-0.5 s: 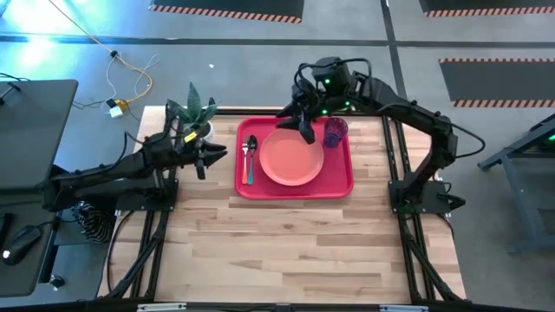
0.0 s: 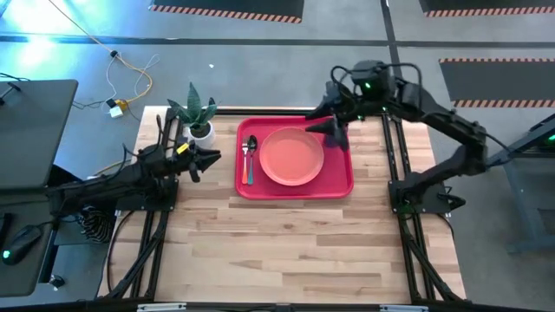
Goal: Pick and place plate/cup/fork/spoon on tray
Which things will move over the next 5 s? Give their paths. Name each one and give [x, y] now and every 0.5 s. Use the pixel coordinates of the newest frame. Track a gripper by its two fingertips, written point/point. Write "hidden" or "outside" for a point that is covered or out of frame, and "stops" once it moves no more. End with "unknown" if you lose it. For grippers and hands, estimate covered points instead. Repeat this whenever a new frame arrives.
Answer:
robot's right gripper: [304, 129]/[303, 119] [329, 145]/[328, 136] [347, 169]/[345, 162] [348, 186]/[346, 179] [349, 196]/[346, 189] [347, 192]/[345, 186] stops

